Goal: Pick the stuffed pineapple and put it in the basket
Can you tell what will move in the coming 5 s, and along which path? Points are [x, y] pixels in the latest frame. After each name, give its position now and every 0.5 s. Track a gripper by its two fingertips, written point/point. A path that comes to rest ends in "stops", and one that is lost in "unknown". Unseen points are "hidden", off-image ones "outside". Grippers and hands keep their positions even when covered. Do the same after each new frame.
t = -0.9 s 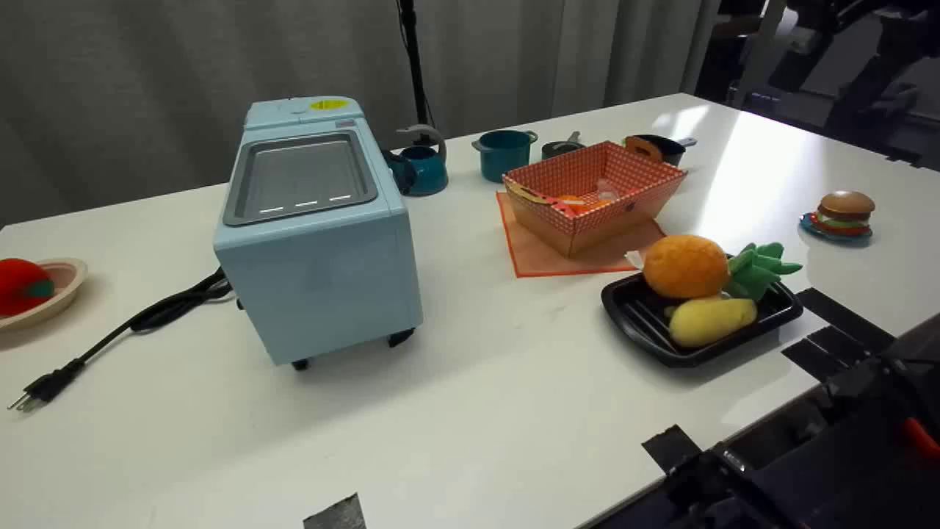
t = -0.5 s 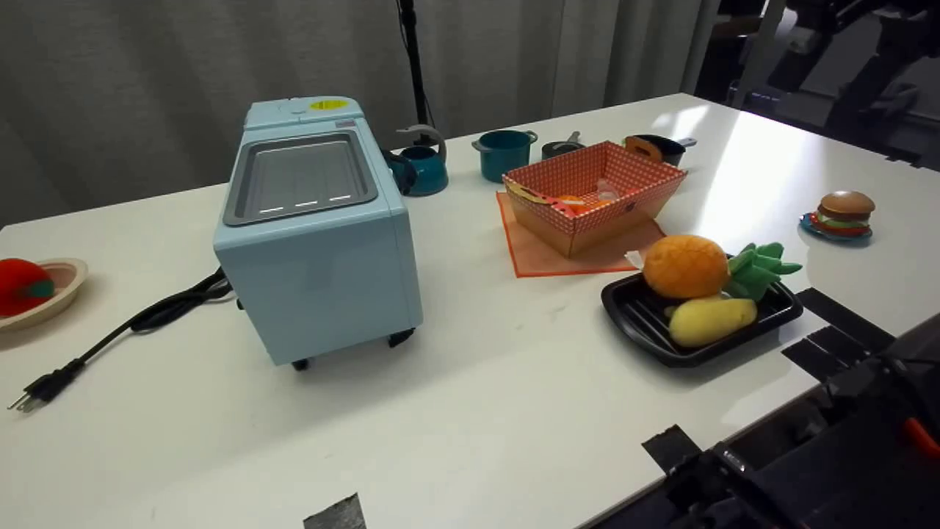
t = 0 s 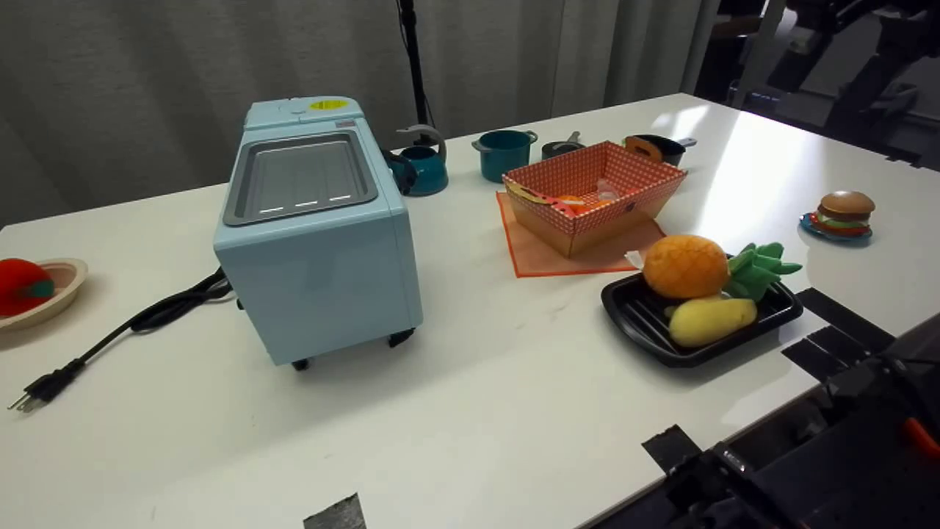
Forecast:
stuffed pineapple: [711, 269] [711, 269] [711, 269] [711, 269] [711, 272] [701, 275] [690, 276] [693, 278] [685, 256] [665, 213] [646, 170]
gripper: [854, 104]/[788, 90] [851, 108]/[785, 96] [779, 157]/[721, 173] [707, 176]/[662, 207] [715, 195]/[676, 226] [706, 232]/[664, 254] [693, 250]/[646, 264] [708, 270]/[667, 281] [696, 272]/[680, 277] [677, 230]/[669, 236] [645, 169]/[638, 177]

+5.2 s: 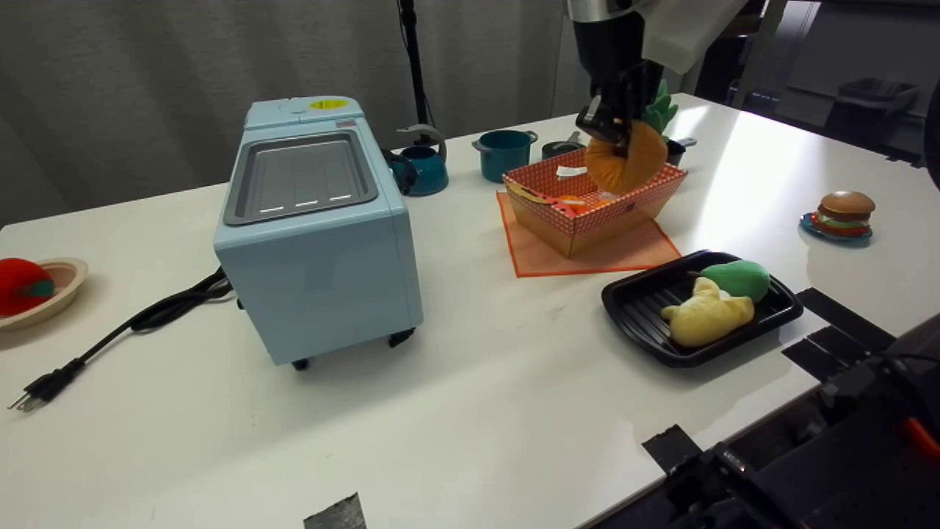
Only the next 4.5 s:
stuffed pineapple: [630, 147] [610, 112] [613, 105] [624, 115] [614, 130] [603, 148] [599, 163] [596, 178] stops
gripper: [631, 144]/[624, 153] [601, 103]/[595, 111] [616, 100]/[610, 107] [629, 108]/[623, 115] [617, 126]/[610, 131] [597, 143]/[589, 146] [601, 134]/[572, 143] [602, 120]/[557, 136] [596, 107]/[550, 124] [598, 108]/[552, 125]

